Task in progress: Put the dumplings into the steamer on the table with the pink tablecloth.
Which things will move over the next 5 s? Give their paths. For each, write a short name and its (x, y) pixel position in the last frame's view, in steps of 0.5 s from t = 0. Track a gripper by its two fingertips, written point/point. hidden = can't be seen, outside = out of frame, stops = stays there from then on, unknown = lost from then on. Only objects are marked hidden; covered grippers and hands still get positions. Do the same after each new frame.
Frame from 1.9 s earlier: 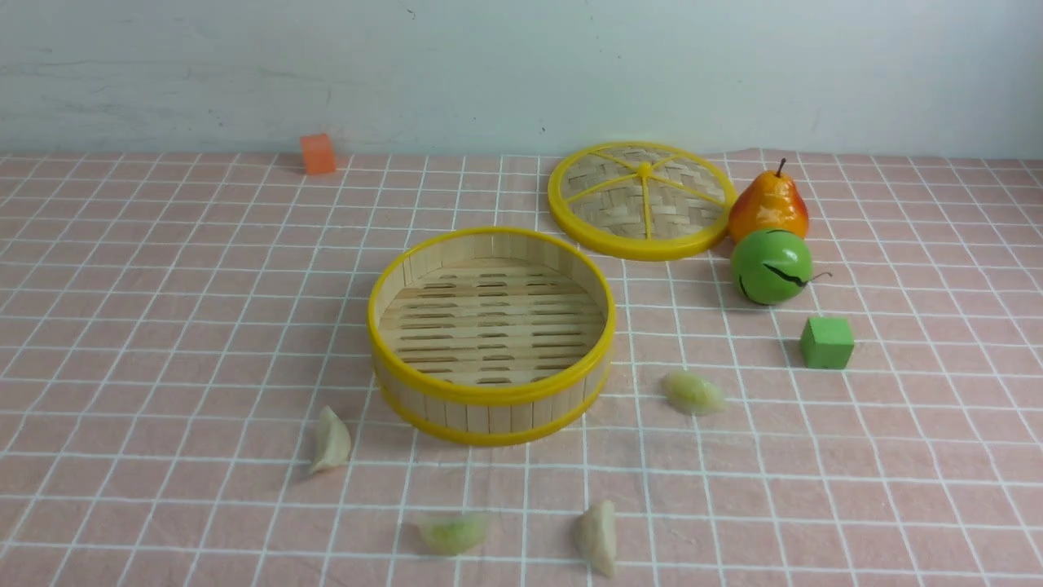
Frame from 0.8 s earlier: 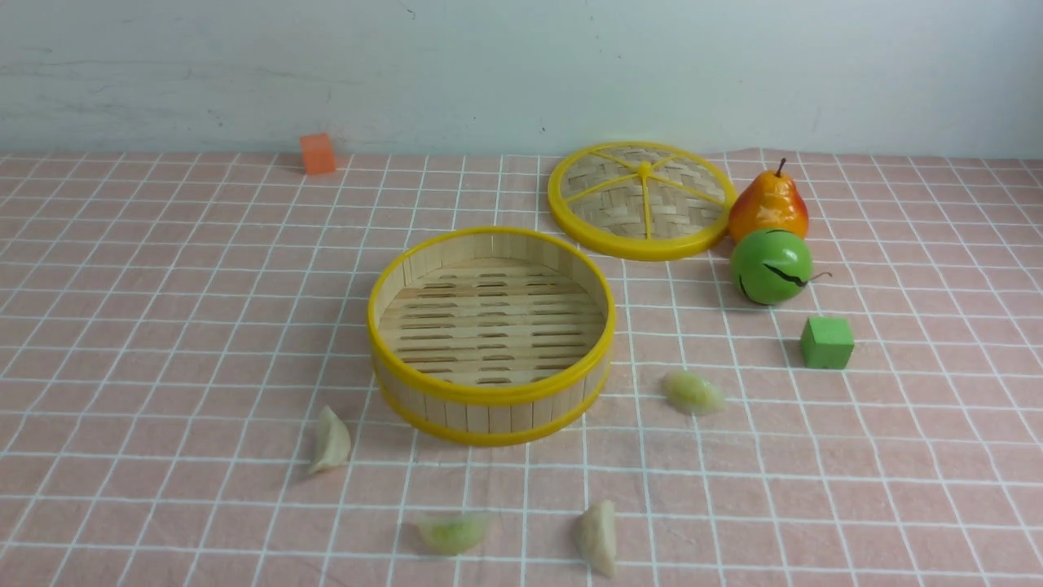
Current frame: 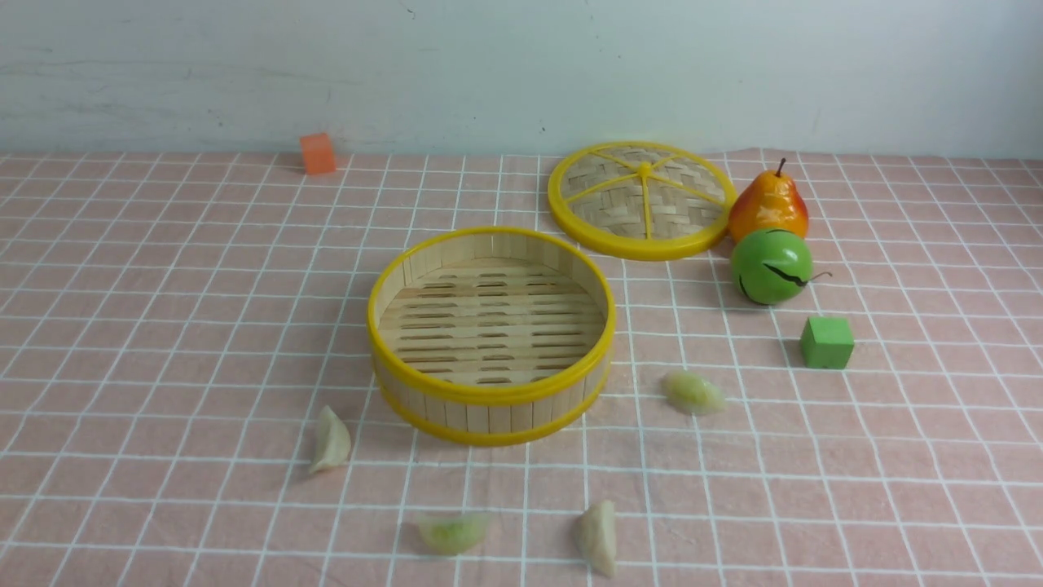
white dumpling: (331, 442) (331, 442) (331, 442) (331, 442) (331, 442) hidden hidden (517, 284) (535, 323) stops
robot's left gripper: outside outside (94, 535)/(95, 533) (111, 495)/(111, 495) (243, 446)/(311, 451) (307, 456)/(361, 460) (352, 366)/(385, 373) (512, 281)/(544, 288) (532, 323)/(561, 329) (491, 243)/(558, 257) (412, 428)/(471, 472)
robot's right gripper: outside outside outside (906, 557)/(907, 556) outside outside outside outside outside outside (974, 536)/(984, 525)

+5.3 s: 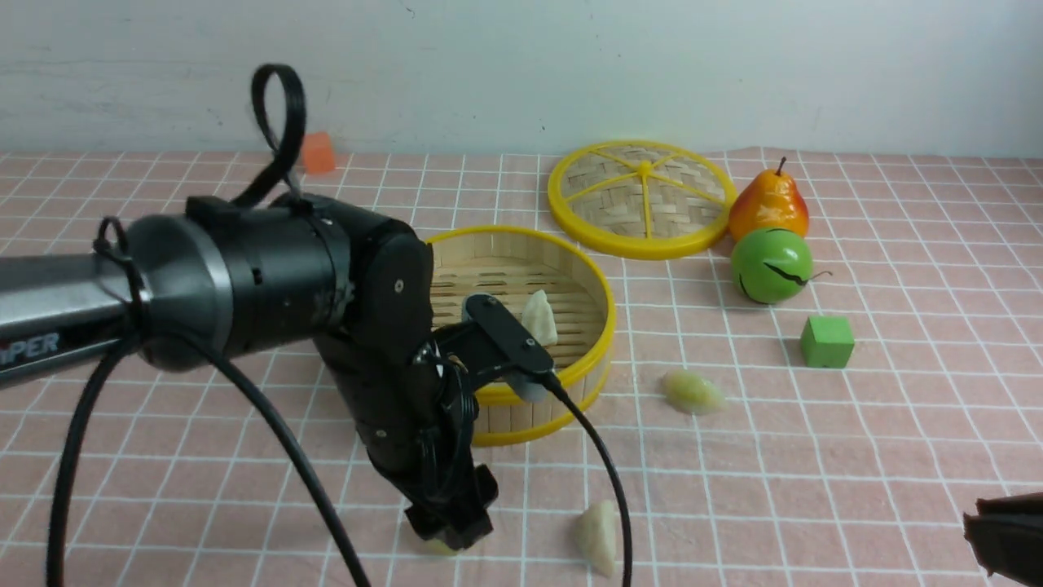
pale green dumpling: (453, 533) hidden (467, 351) (433, 306) (433, 320) stops
cream dumpling: (598, 536) (598, 536) (598, 536) (598, 536) (598, 536) (598, 536) (599, 536) (601, 536) (604, 507) (536, 414) (488, 350)
robot's left gripper: (433, 481)/(468, 539) (452, 522)/(468, 543) (472, 254)/(496, 261) (438, 310)/(460, 314) (403, 286)/(463, 295) (316, 128)/(350, 130) (142, 287)/(142, 287) (35, 477)/(35, 477) (32, 474)/(32, 474) (24, 449)/(24, 450) (22, 448)/(23, 448)
robot's right gripper: (973, 540)/(983, 528) (977, 555)/(988, 542) (970, 538)/(983, 525) (937, 559)/(950, 546) (906, 564)/(919, 553) (752, 503)/(763, 493) (588, 531)/(650, 490) (582, 542)/(625, 521) (593, 527)/(617, 514) (506, 353)/(530, 338) (477, 356)/(500, 344)

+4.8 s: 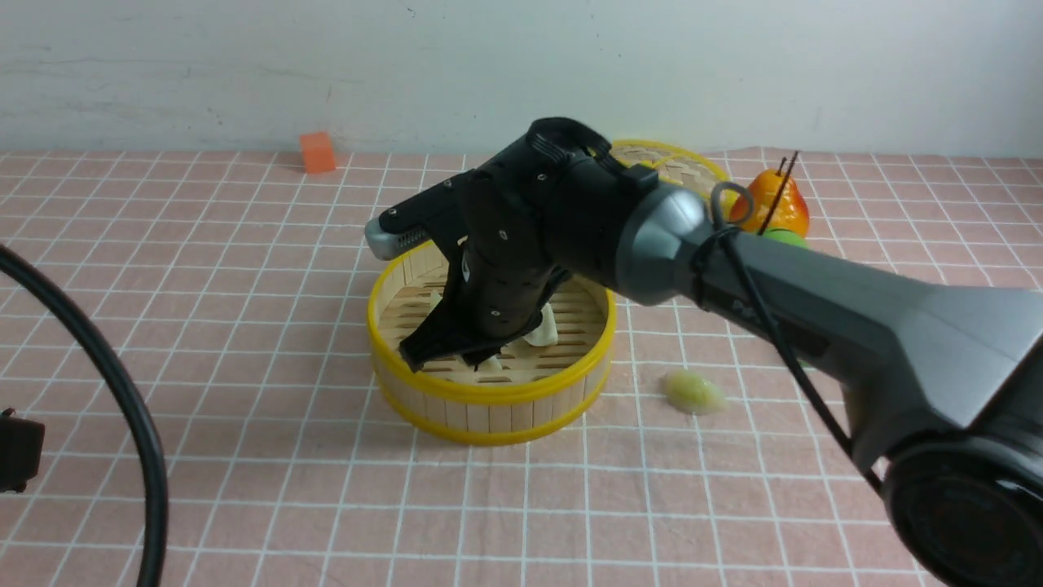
pale green dumpling: (693, 391) (693, 391) (693, 391) (693, 391) (691, 398) (588, 285) hidden hidden hidden hidden (482, 290)
robot's left gripper: (23, 448)/(23, 448) (21, 448)/(22, 448) (19, 447)/(21, 448) (21, 439)/(25, 440) (29, 437)/(36, 438) (30, 420)/(40, 422) (32, 434)/(43, 436) (30, 438)/(45, 440) outside outside outside
robot's right gripper: (468, 352)/(489, 339) (482, 363)/(533, 341) (582, 309)/(635, 272) (675, 383)/(715, 350) (674, 411)/(694, 394) (528, 266)/(552, 249) (478, 277)/(503, 267) (470, 291)/(512, 275) (567, 101)/(567, 101) (758, 165)/(758, 164) (952, 302)/(954, 301)

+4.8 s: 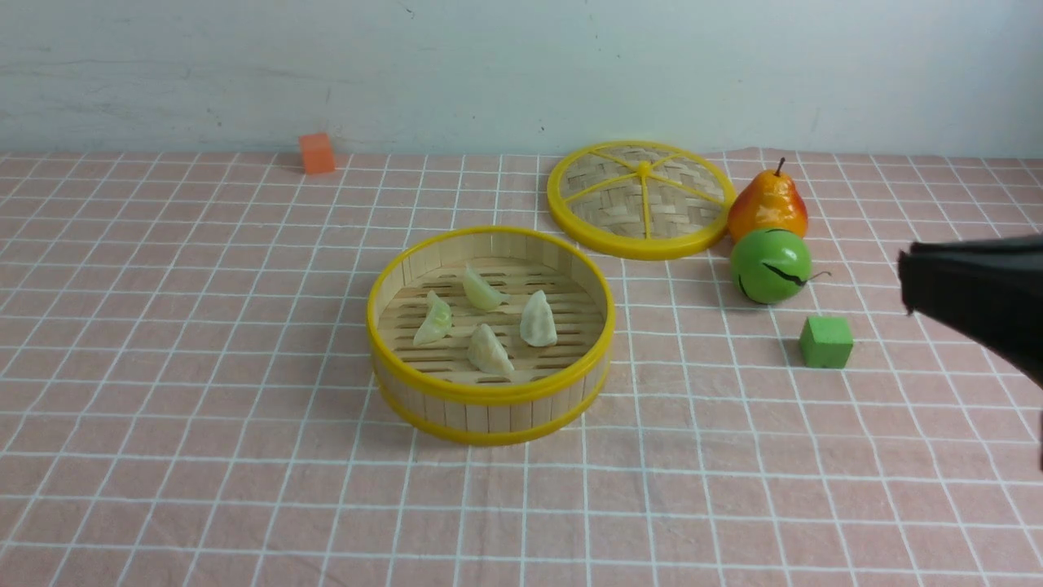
robot's right gripper: (900, 278)/(902, 277) (960, 319)/(963, 316) (1025, 449)/(1025, 449) outside outside outside stops

